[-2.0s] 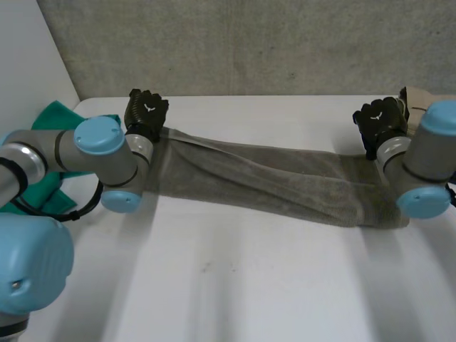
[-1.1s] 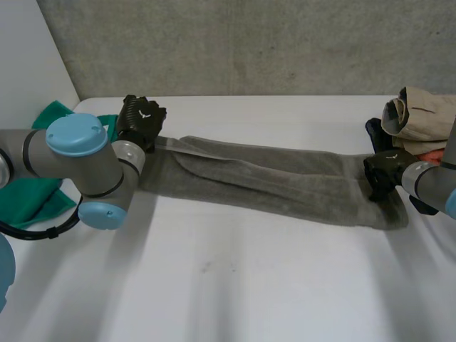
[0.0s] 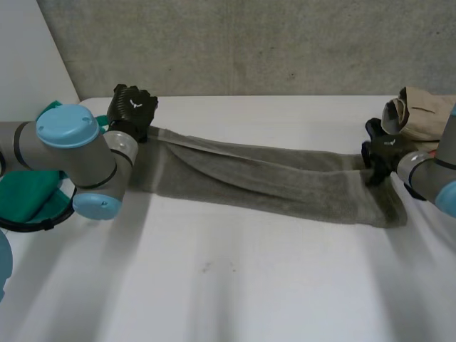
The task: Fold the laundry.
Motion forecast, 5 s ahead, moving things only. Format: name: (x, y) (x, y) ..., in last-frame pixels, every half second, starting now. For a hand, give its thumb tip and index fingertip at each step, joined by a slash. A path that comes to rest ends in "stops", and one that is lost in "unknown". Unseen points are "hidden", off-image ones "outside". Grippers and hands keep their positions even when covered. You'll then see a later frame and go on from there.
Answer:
gray towel: (264, 180) (262, 177) (262, 177) (261, 174) (261, 169) (262, 170) (271, 172) (307, 189) (312, 198) (288, 194) (278, 193)
left robot hand: (147, 133)/(155, 106) (150, 124)/(157, 99) (150, 125)/(158, 99) (150, 124)/(159, 98) (149, 133)/(158, 99) (146, 165)/(161, 113) (142, 173)/(158, 111) (129, 165)/(142, 96) (163, 169)/(178, 100) (229, 181)/(255, 118) (261, 200)/(290, 147)
right robot hand: (370, 184)/(366, 160) (370, 167)/(364, 136) (358, 183)/(353, 163) (356, 177)/(354, 161) (364, 170)/(360, 150) (373, 195)/(365, 163) (397, 201)/(387, 173) (424, 173)/(411, 150) (401, 175)/(385, 139) (349, 205)/(333, 153) (329, 223)/(317, 178)

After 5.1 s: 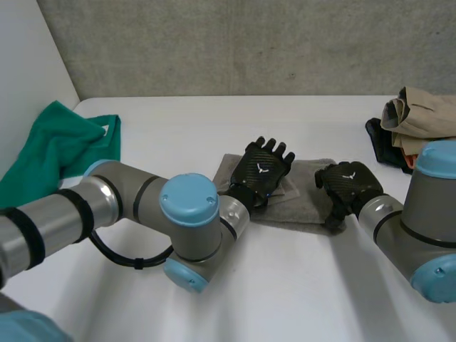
gray towel: (278, 193) (275, 192) (274, 192) (282, 195) (295, 201) (271, 201) (270, 199) (268, 199) (267, 199) (264, 190) (300, 168)
left robot hand: (262, 205)/(291, 155) (222, 165)/(242, 112) (239, 183)/(262, 130) (228, 184)/(249, 129) (200, 167)/(219, 105) (193, 152)/(204, 83) (252, 211)/(266, 154) (240, 180)/(268, 114) (247, 174)/(296, 92) (246, 178)/(294, 97) (244, 177)/(292, 97)
right robot hand: (329, 225)/(318, 184) (331, 225)/(319, 195) (330, 226)/(318, 197) (341, 215)/(328, 187) (359, 197)/(346, 171) (269, 198)/(240, 140) (312, 197)/(301, 143) (303, 208)/(286, 151) (280, 248)/(255, 194) (274, 223)/(257, 179) outside

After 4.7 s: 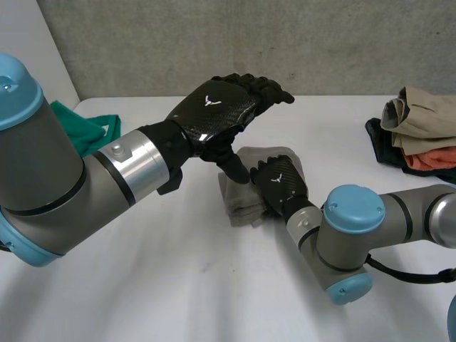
gray towel: (262, 185) (325, 157) (388, 129) (440, 104) (439, 106) (437, 110) stops
green towel: (57, 164) (57, 164) (57, 164) (57, 164) (57, 164) (57, 164) (61, 160) (98, 153) (170, 158) (212, 189) (230, 201)
left robot hand: (244, 180)/(292, 100) (244, 175)/(292, 94) (244, 171)/(293, 87) (245, 168)/(294, 82) (249, 169)/(299, 82) (201, 129)/(230, 39) (111, 140)/(124, 82) (97, 164)/(109, 140) (160, 146)/(176, 115) (127, 168)/(151, 127) (119, 174)/(142, 137)
right robot hand: (270, 212)/(253, 175) outside outside outside outside outside outside (333, 215)/(307, 154) (348, 223)/(326, 166) (340, 269)/(317, 223) (327, 281)/(302, 242)

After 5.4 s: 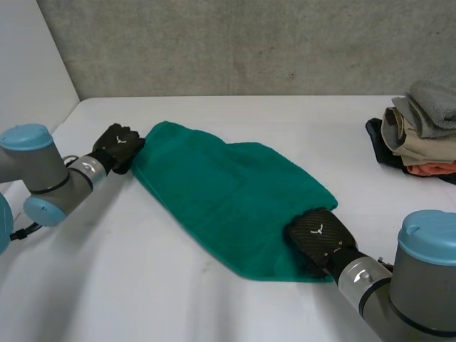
green towel: (232, 199) (220, 189) (223, 191) (224, 193) (224, 193) (224, 193) (224, 193) (225, 193) (225, 193) stops
left robot hand: (126, 170)/(143, 143) (107, 152)/(130, 115) (122, 176)/(146, 136) (127, 180)/(149, 144) (128, 180)/(150, 144) (129, 183)/(152, 147) (130, 187)/(155, 146) (133, 173)/(151, 139) (129, 164)/(144, 135) (120, 165)/(136, 135) (112, 167)/(128, 135)
right robot hand: (313, 273)/(287, 237) (324, 255)/(300, 203) (322, 261)/(297, 209) (321, 269)/(295, 216) (322, 269)/(295, 216) (322, 270)/(296, 217) (322, 270)/(296, 217) (322, 270)/(296, 218) (322, 269)/(296, 220) (320, 265)/(295, 223) (318, 261)/(295, 226)

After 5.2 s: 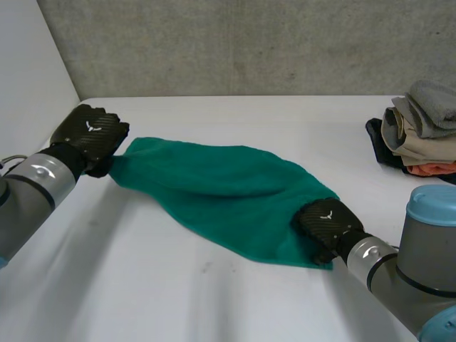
green towel: (227, 197) (224, 198) (222, 198) (223, 197) (195, 175) (196, 179) (242, 204) (239, 218) (242, 214) (250, 209) (265, 201)
left robot hand: (108, 167)/(125, 135) (106, 170)/(122, 135) (105, 170)/(122, 135) (103, 169)/(120, 133) (91, 112)/(102, 90) (101, 91)/(108, 75) (109, 129)/(117, 110) (156, 195)/(164, 159) (169, 184)/(178, 157) (177, 170)/(187, 148) (179, 155)/(189, 128)
right robot hand: (318, 260)/(295, 227) (315, 268)/(292, 225) (310, 256)/(290, 218) (323, 227)/(307, 200) (250, 232)/(242, 176) (231, 232)/(227, 178) (300, 176)/(288, 151) (299, 221)/(284, 194) (311, 198)/(297, 171) (320, 177)/(306, 152) (325, 159)/(310, 138)

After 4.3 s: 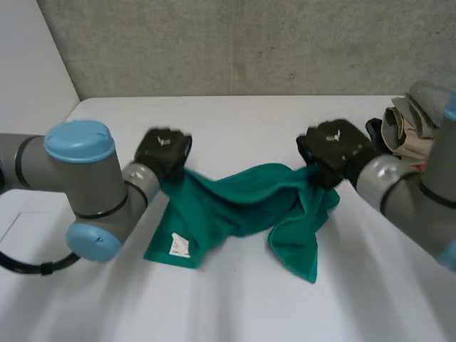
green towel: (244, 212) (259, 204) (274, 196) (267, 207) (262, 204) (253, 204) (244, 171) (234, 70) (239, 180) (247, 208) (247, 194)
left robot hand: (177, 177)/(186, 156) (178, 161)/(188, 136) (180, 145)/(191, 115) (159, 160)/(168, 132) (157, 164)/(166, 135) (144, 176)/(154, 148) (122, 168)/(132, 140) (113, 105)/(120, 76) (98, 202)/(109, 177) (115, 215)/(132, 187) (159, 147)/(171, 113)
right robot hand: (318, 184)/(304, 158) (323, 166)/(308, 144) (328, 148)/(312, 130) (336, 219)/(317, 162) (349, 263)/(334, 217) (371, 223)/(358, 194) (388, 163)/(373, 140) (375, 71)/(363, 47) (361, 232)/(343, 212) (389, 234)/(366, 210) (377, 166)/(358, 120)

